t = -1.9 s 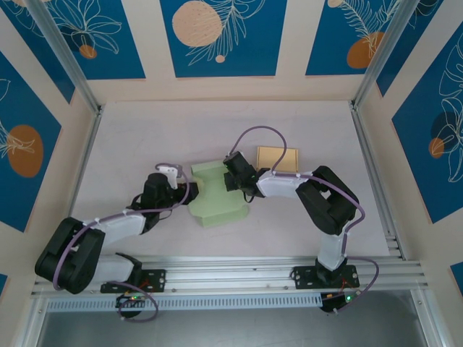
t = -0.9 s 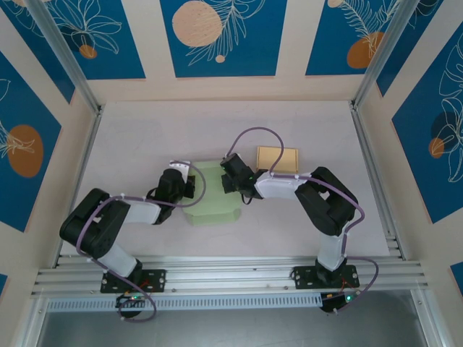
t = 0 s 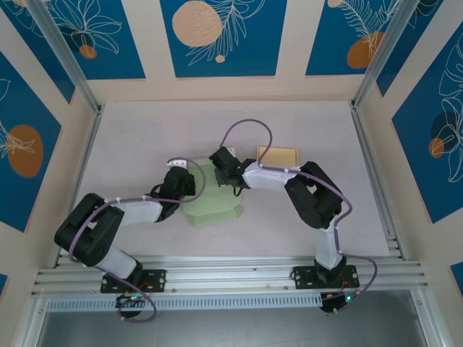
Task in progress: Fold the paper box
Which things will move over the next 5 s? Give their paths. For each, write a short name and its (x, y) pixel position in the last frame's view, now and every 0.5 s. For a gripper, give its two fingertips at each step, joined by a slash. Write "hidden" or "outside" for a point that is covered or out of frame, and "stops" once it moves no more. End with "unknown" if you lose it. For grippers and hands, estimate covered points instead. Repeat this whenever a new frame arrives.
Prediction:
green paper box: (211, 192) (202, 194) (208, 196) (218, 205) (221, 208) (217, 208) (215, 203) (214, 197) (216, 194) stops
robot's left gripper: (185, 175)/(187, 175) (178, 174)/(180, 173) (176, 176)/(186, 173) (182, 183)/(197, 180) (192, 189)/(198, 189) (195, 190)/(196, 190) (197, 186)/(198, 186) (197, 185)/(199, 186) (197, 188)/(198, 188) (200, 189)/(202, 189) (200, 186)/(202, 186)
robot's right gripper: (227, 173)/(229, 173) (221, 177)/(223, 176) (225, 179)/(226, 179) (235, 193)/(236, 193) (237, 197)/(238, 196) (232, 203)/(240, 200) (229, 186)/(242, 186) (231, 194)/(242, 194) (237, 196)/(240, 195) (241, 195)/(242, 195) (234, 194)/(247, 190)

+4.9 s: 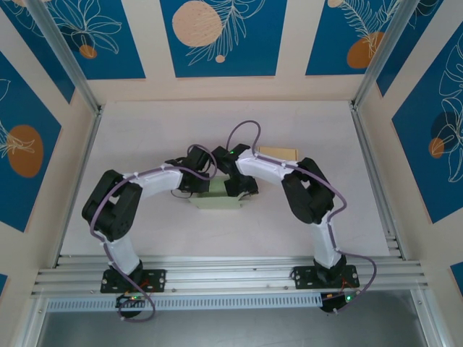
green paper box: (218, 193) (218, 192) (218, 191) (215, 189) (213, 192) (212, 192) (205, 193) (197, 195) (187, 195) (186, 196) (181, 200)
robot's left gripper: (200, 187)/(202, 187) (200, 185)/(202, 185) (201, 184)/(202, 184) (197, 182)/(199, 182) (190, 181)/(201, 182) (193, 167)/(208, 169) (184, 176)/(198, 177) (172, 181)/(193, 176) (162, 181)/(183, 172) (168, 179)/(187, 168) (167, 180)/(186, 169)
robot's right gripper: (237, 199)/(250, 194) (239, 180)/(248, 180) (245, 187)/(249, 187) (236, 186)/(238, 186) (241, 174)/(245, 174) (255, 201)/(261, 200) (232, 220)/(239, 219) (223, 214)/(230, 212) (216, 194)/(226, 193) (215, 174)/(232, 174) (205, 186)/(218, 186)

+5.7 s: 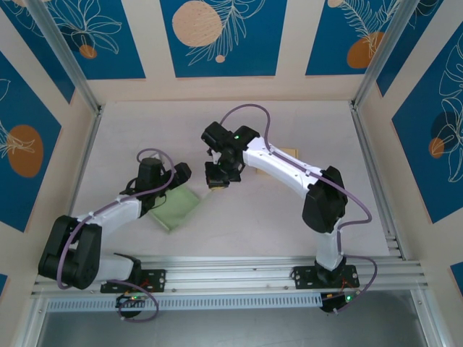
green paper box: (172, 205) (195, 198) (192, 179) (194, 178) (200, 178) (208, 177) (212, 173) (212, 173) (211, 170) (210, 173) (208, 175)
robot's left gripper: (167, 180)/(186, 169) (173, 167)/(192, 160) (171, 165)/(184, 161) (171, 175)/(178, 172) (171, 187)/(178, 181) (183, 194)/(193, 185) (186, 189)/(198, 179) (186, 190)/(197, 179) (178, 199)/(195, 185) (155, 182)/(175, 176) (169, 162)/(182, 168)
robot's right gripper: (214, 187)/(214, 187) (223, 170)/(224, 170) (216, 157)/(218, 153) (210, 138)/(223, 124) (233, 160)/(254, 159) (227, 182)/(249, 185) (232, 184)/(249, 186) (229, 175)/(240, 174) (234, 169)/(234, 169) (227, 166)/(228, 165) (226, 167)/(227, 167)

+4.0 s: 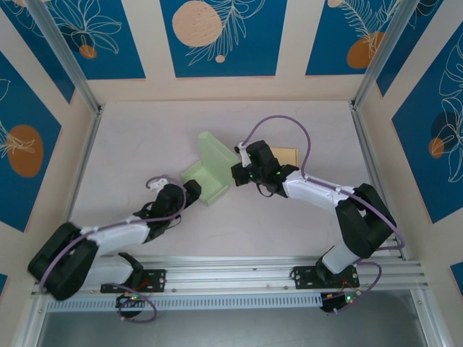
robot's left gripper: (178, 198)/(195, 185) (155, 182)/(174, 176) (168, 162)/(182, 168) (182, 160)/(184, 162) (189, 166)/(190, 166) (195, 164)/(196, 164) (199, 159)/(199, 159) (200, 158)/(200, 158) (198, 164)/(198, 164) (197, 164)/(197, 164) (201, 173)/(201, 173)
robot's right gripper: (234, 169)/(234, 169) (227, 166)/(228, 165) (226, 167)/(226, 167) (225, 166)/(227, 163) (232, 162)/(238, 157) (239, 161)/(239, 161) (238, 153)/(238, 153) (235, 155)/(236, 155) (233, 157)/(233, 157) (228, 156)/(231, 155) (226, 162)/(237, 158)

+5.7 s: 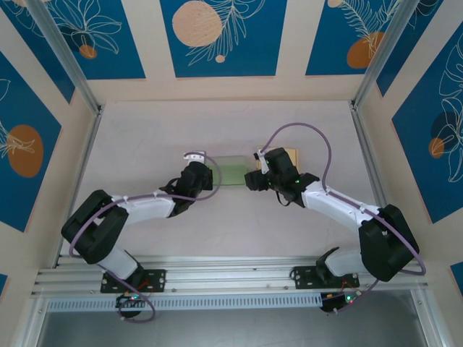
green paper box: (226, 171) (226, 174) (227, 173) (228, 172) (224, 171) (219, 178) (218, 182) (218, 184) (218, 186) stops
robot's left gripper: (205, 169)/(205, 169) (203, 170)/(203, 170) (202, 171)/(202, 171) (204, 170)/(204, 170) (203, 173)/(203, 173) (194, 185)/(205, 184) (175, 190)/(195, 188) (192, 168)/(200, 168) (209, 178)/(209, 178) (210, 184)/(210, 184) (204, 182)/(213, 182)
robot's right gripper: (249, 176)/(264, 171) (246, 171)/(256, 166) (242, 161)/(247, 158) (242, 159)/(243, 158) (240, 168)/(242, 168) (237, 173)/(238, 173) (237, 177)/(238, 176) (235, 178)/(236, 178) (234, 190)/(243, 185) (236, 198)/(254, 189) (236, 178)/(252, 175)

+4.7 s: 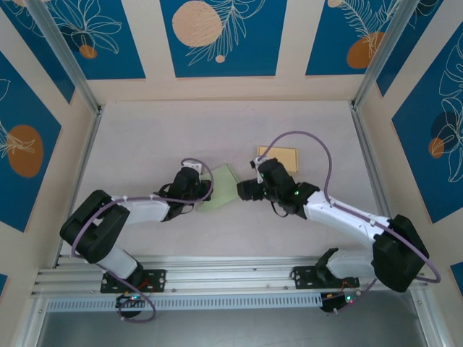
green paper box: (218, 188) (216, 187) (213, 189) (209, 186) (210, 184) (217, 182) (227, 184) (229, 189) (226, 187) (225, 188) (225, 192)
robot's left gripper: (210, 184)/(210, 184) (198, 176)/(211, 176) (186, 189)/(196, 188) (187, 186)/(187, 186) (188, 183)/(188, 183) (179, 176)/(193, 177) (216, 191)/(222, 213) (211, 189)/(215, 203) (209, 193)/(212, 201) (208, 195)/(210, 202) (209, 196)/(211, 203)
robot's right gripper: (241, 186)/(259, 181) (232, 179)/(248, 176) (229, 185)/(243, 183) (227, 182)/(240, 183) (219, 181)/(227, 185) (225, 178)/(230, 183) (236, 181)/(241, 189) (236, 185)/(242, 193) (239, 178)/(248, 193) (267, 168)/(278, 178) (254, 176)/(266, 175)

